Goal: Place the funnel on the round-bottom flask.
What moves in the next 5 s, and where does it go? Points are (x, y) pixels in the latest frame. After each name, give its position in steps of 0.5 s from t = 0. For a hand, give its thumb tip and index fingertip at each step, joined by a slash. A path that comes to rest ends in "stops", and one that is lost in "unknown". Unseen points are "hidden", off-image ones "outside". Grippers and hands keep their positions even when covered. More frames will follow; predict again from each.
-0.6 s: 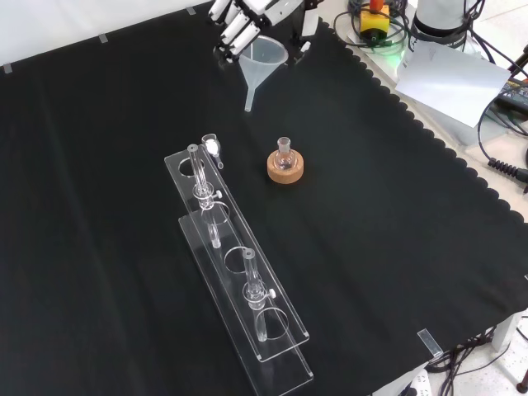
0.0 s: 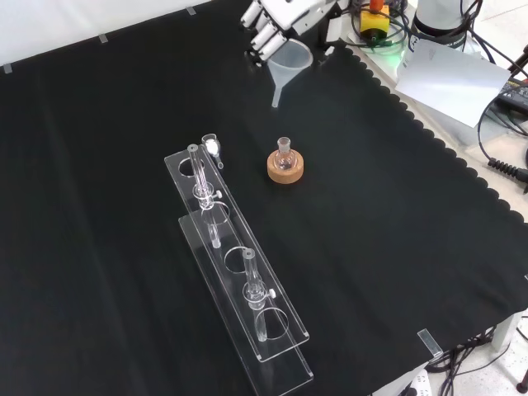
translucent plastic funnel: (287, 65) (293, 78) (298, 91) (297, 101) (294, 104) (293, 107) (290, 111) (289, 115) (288, 118) (286, 120) (285, 122)
white five-fingered robot hand: (319, 64)/(259, 67) (322, 78)/(267, 82) (324, 91)/(273, 97) (322, 100)/(271, 108) (318, 103)/(268, 110) (318, 106)/(267, 114) (315, 111)/(265, 119) (314, 114)/(263, 123) (313, 117)/(262, 127) (311, 118)/(261, 129) (314, 119)/(258, 132)

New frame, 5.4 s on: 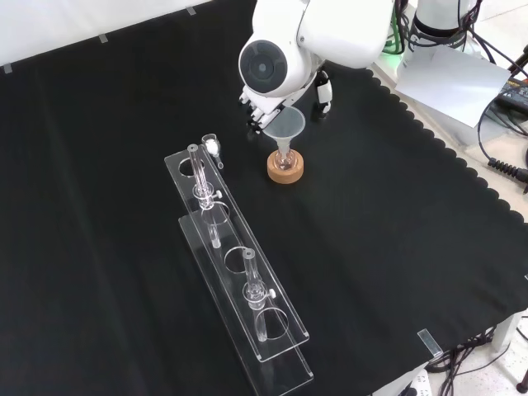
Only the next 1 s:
white five-fingered robot hand: (318, 120)/(252, 139) (328, 110)/(252, 130) (329, 93)/(250, 104)

